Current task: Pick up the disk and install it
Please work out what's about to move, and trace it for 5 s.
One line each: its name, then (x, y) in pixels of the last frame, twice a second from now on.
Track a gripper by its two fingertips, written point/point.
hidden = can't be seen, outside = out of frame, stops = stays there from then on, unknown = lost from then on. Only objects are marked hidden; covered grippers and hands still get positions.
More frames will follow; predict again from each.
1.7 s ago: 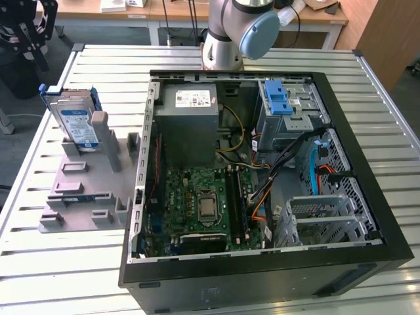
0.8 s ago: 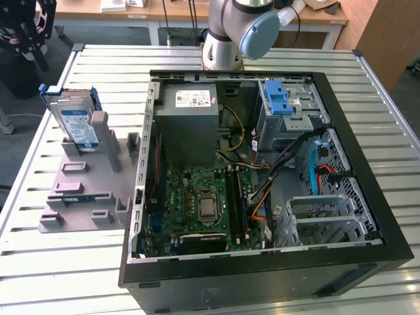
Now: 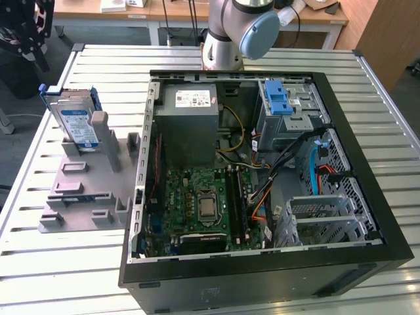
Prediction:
gripper: (13, 105)/(13, 106) (13, 106)/(13, 106) (13, 106)/(13, 106) (13, 106)/(13, 106) (13, 106)/(13, 106) (13, 106)/(13, 107) (13, 106)/(13, 107) (17, 102)/(10, 111) (19, 100)/(8, 116) (22, 102)/(10, 121) (24, 106)/(13, 124)

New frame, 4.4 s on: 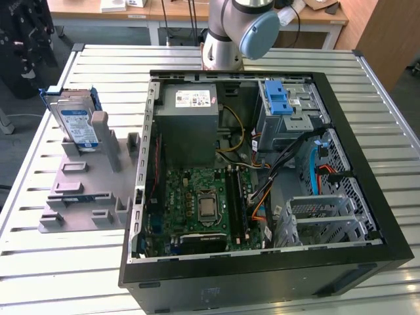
gripper: (21, 102)/(9, 120) (24, 105)/(12, 124) (26, 109)/(15, 127) (27, 111)/(16, 129) (27, 113)/(18, 131) (28, 115)/(19, 133) (28, 116)/(19, 133) (29, 118)/(20, 136) (31, 121)/(22, 138) (32, 123)/(23, 140) (32, 124)/(25, 139)

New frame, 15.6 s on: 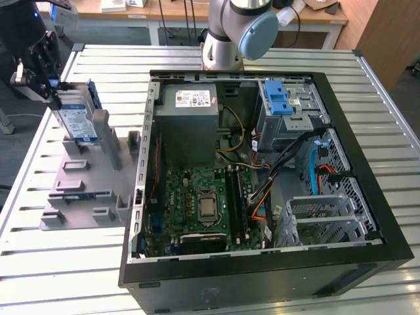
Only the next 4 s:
hard disk in blue caddy: (77, 113) (76, 111) (75, 110) (75, 109) (74, 107) (73, 105) (73, 104) (71, 101) (70, 99)
gripper: (31, 127)/(26, 136) (30, 126)/(26, 135) (29, 124)/(25, 134) (28, 123)/(24, 133) (28, 122)/(23, 131) (26, 120)/(22, 130) (25, 118)/(21, 128) (24, 116)/(19, 126) (23, 114)/(18, 124)

